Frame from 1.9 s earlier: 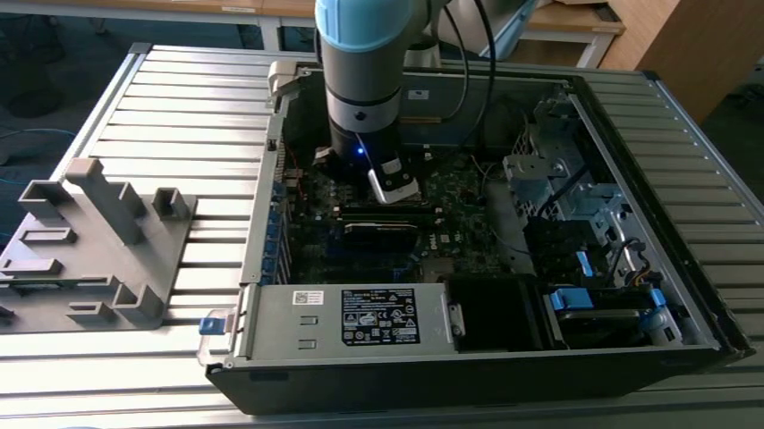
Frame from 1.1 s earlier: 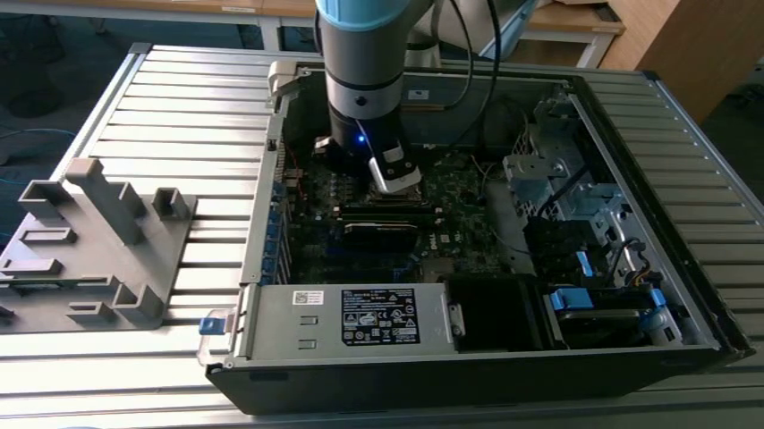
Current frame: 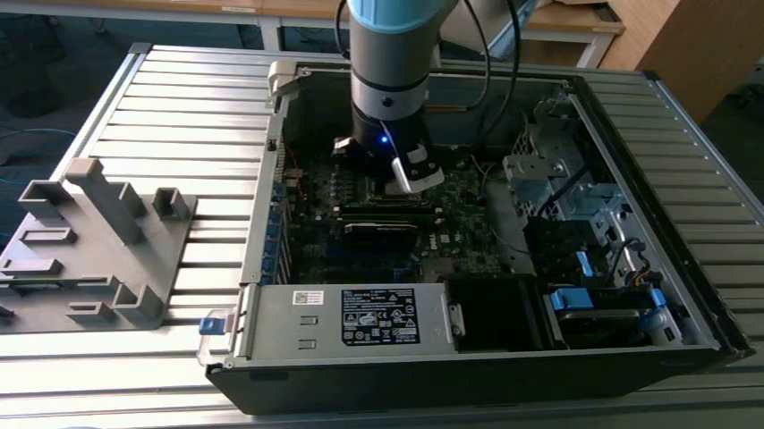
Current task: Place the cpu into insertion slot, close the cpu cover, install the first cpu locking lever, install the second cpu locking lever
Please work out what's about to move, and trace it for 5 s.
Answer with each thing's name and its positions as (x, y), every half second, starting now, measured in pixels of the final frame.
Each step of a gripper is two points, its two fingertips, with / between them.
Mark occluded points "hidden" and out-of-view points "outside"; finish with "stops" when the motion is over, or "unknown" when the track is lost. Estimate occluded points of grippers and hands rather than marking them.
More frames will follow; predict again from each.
gripper: (386, 189)/(386, 189) (390, 188)/(389, 188) (390, 183)/(390, 183) (390, 182)/(389, 182) (391, 180)/(391, 180) (397, 180)/(397, 180) stops

